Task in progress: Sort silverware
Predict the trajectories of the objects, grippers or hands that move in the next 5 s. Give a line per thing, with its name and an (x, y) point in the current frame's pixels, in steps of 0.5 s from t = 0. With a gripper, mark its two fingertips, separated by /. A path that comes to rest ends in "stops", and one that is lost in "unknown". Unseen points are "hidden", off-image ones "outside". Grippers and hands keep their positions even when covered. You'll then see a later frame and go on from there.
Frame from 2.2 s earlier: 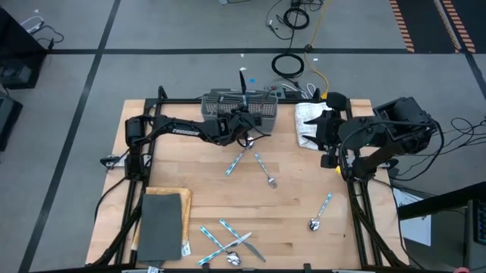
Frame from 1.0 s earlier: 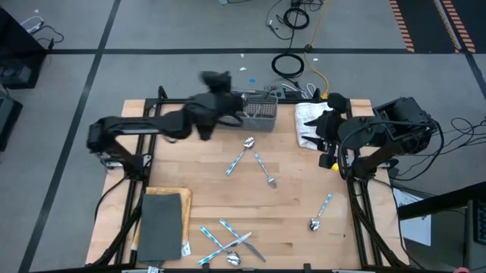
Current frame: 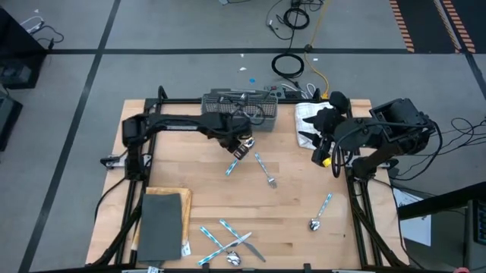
spoon with blue patterned handle: (240, 156) (240, 156) (240, 157) (242, 155) (237, 130) (224, 96) (217, 97) (210, 98) (209, 100) (218, 105) (223, 108)
robot's left gripper: (231, 142)/(234, 146) (239, 149)/(243, 152) (242, 156)/(245, 159) (243, 163)/(244, 163) (244, 117)/(245, 118) (223, 89)/(224, 89) (208, 90)/(209, 91) (205, 93)/(206, 94) (206, 89)/(212, 93) (221, 97)/(225, 105) (212, 182)/(209, 191)
robot's right gripper: (299, 131)/(302, 121) (299, 131)/(302, 121) (299, 131)/(303, 121) (299, 131)/(303, 121) (299, 131)/(302, 121) (296, 130)/(300, 121) (293, 127)/(297, 117) (291, 122)/(295, 112) (291, 123)/(295, 113) (294, 124)/(298, 114) (293, 147)/(295, 138)

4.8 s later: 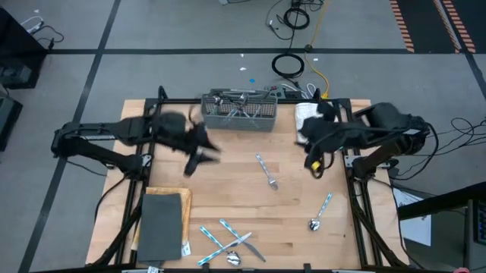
spoon with blue patterned handle: (221, 246) (221, 246) (221, 246) (221, 246) (221, 246) (221, 246) (222, 236) (225, 197) (210, 121) (204, 91) (207, 91)
robot's left gripper: (222, 151)/(221, 159) (211, 213)/(206, 222) (210, 227)/(205, 234) (221, 238)/(215, 246) (223, 241)/(217, 248) (221, 241)/(217, 246) (219, 239)/(218, 240) (222, 206)/(222, 208) (212, 115)/(213, 116) (197, 89)/(198, 90) (206, 90)/(207, 90)
robot's right gripper: (295, 142)/(297, 132) (292, 150)/(292, 140) (282, 152)/(283, 142) (278, 160)/(278, 150) (278, 161)/(278, 151) (278, 163)/(279, 153) (278, 163)/(279, 153) (278, 163)/(279, 153) (278, 157)/(279, 147) (275, 155)/(277, 145) (275, 153)/(277, 143)

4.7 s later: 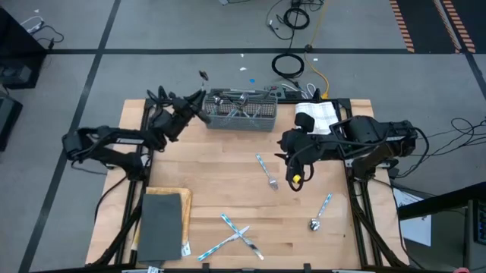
spoon with blue patterned handle: (204, 89) (209, 92) (213, 96) (219, 102) (222, 105) stops
spoon with blue patterned handle: (320, 212) (320, 212) (320, 212) (320, 212) (320, 212) (320, 212) (320, 212) (320, 212) (320, 212) (316, 207) (289, 195)
robot's left gripper: (204, 90)/(205, 90) (210, 93)/(211, 93) (212, 95)/(213, 96) (209, 94)/(215, 98) (231, 111)/(234, 119) (243, 144)/(243, 153) (239, 149)/(239, 158) (238, 149)/(239, 158) (238, 148)/(239, 156) (235, 149)/(236, 158) (231, 142)/(233, 151)
robot's right gripper: (275, 154)/(277, 144) (275, 153)/(277, 143) (275, 154)/(277, 144) (275, 154)/(277, 144) (275, 154)/(277, 144) (309, 194)/(309, 185) (321, 216)/(318, 208) (321, 216)/(318, 208) (320, 217)/(316, 210) (319, 210)/(318, 210) (290, 201)/(290, 201)

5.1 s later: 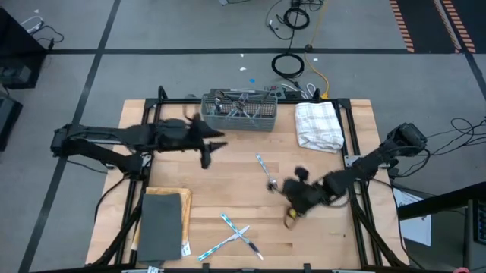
spoon with blue patterned handle: (283, 192) (252, 132) (231, 117) (209, 103) (207, 98) hidden hidden (218, 109) stops
robot's left gripper: (226, 135)/(228, 143) (192, 111)/(195, 119) (186, 107)/(189, 116) (179, 105)/(182, 114) (178, 106)/(181, 115) (179, 107)/(182, 116) (181, 114)/(184, 123) (193, 142)/(193, 150) (211, 190)/(209, 199) (227, 211)/(222, 219) (235, 219)/(230, 227)
robot's right gripper: (280, 192)/(280, 192) (248, 127)/(248, 127) (207, 103)/(207, 103) (201, 98)/(201, 98) (206, 91)/(206, 91) (202, 100)/(205, 95) (214, 129)/(215, 118) (248, 209)/(247, 198) (276, 236)/(276, 225) (287, 249)/(288, 238) (288, 250)/(289, 239)

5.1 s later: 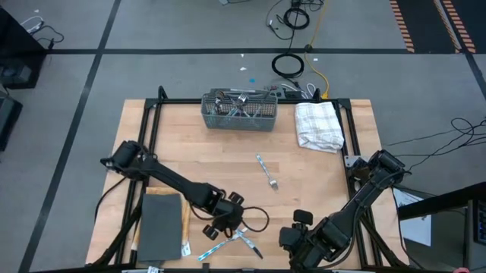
knife with blue patterned handle: (242, 237) (242, 237) (243, 236) (249, 220) (258, 173) (263, 112) (251, 88) (244, 87) (249, 91) (253, 94) (259, 100)
robot's left gripper: (235, 220)/(230, 227) (237, 221)/(231, 228) (236, 224)/(232, 229) (236, 222)/(235, 223) (247, 178)/(247, 180) (263, 103)/(264, 105) (258, 96)/(259, 97) (249, 103)/(250, 104) (251, 99)/(252, 100) (253, 105)/(254, 105) (251, 105)/(254, 107)
robot's right gripper: (288, 251)/(289, 239) (289, 252)/(290, 241) (291, 252)/(293, 241) (294, 250)/(296, 239) (296, 244)/(301, 235) (299, 241)/(305, 232) (300, 240)/(306, 231) (302, 234)/(307, 226) stops

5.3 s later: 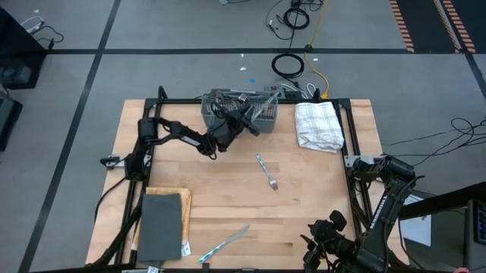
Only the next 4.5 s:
knife with blue patterned handle: (266, 105) (232, 164) (228, 167) (227, 162) (227, 157) (226, 155) (228, 156) (231, 157) (239, 152) (254, 112)
robot's left gripper: (251, 104)/(254, 106) (258, 111)/(261, 114) (230, 162)/(232, 165) (225, 168)/(229, 176) (225, 170)/(226, 175) (226, 152)/(227, 157) (224, 156)/(225, 160) (226, 164)/(226, 164) (240, 156)/(241, 157) (255, 100)/(255, 101)
robot's right gripper: (301, 235)/(307, 226) (301, 235)/(307, 226) (303, 230)/(309, 221) (303, 230)/(310, 221) (303, 230)/(310, 222) (304, 228)/(311, 219) stops

